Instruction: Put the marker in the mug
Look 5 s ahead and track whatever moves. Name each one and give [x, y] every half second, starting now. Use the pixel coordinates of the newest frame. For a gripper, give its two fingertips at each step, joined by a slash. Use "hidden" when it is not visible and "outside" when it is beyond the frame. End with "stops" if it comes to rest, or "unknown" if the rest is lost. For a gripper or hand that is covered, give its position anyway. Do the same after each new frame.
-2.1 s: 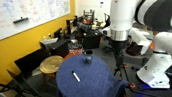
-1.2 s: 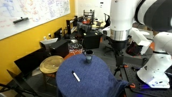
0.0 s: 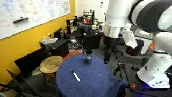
gripper: [107, 54]/[105, 63] [100, 52]/[95, 59] [94, 52]/[89, 58] [90, 53]/[83, 58] [87, 55]/[80, 60] [87, 55]/[80, 60] [84, 60]/[76, 64] [80, 64]/[72, 68] [79, 68]/[71, 71] [79, 70]/[72, 73] [79, 71]/[72, 75]

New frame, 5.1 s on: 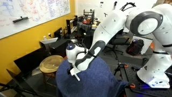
white marker with black cap: [76, 76] [76, 76] [76, 76] [76, 76] [75, 75] [75, 75] [76, 70] [78, 65] [80, 61] hidden hidden
gripper: [79, 71]/[72, 75] [78, 72]/[71, 75] [78, 72]/[71, 76] [76, 74]/[73, 75] [75, 74]/[73, 75] [74, 73]/[72, 73] [75, 68]/[73, 69] [77, 63]/[76, 63] [81, 57]/[79, 57] [86, 51]/[84, 51] [92, 48]/[90, 48]

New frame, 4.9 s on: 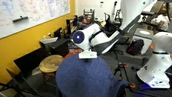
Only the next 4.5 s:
gripper: [91, 49]/[89, 49] [95, 46]/[93, 46] [99, 43]/[97, 43] [97, 39]/[95, 39] [93, 37]/[91, 37] [91, 40]/[89, 40] [91, 42]/[89, 42] [92, 43]/[90, 43] [94, 43]/[88, 44] [94, 43]/[87, 44]

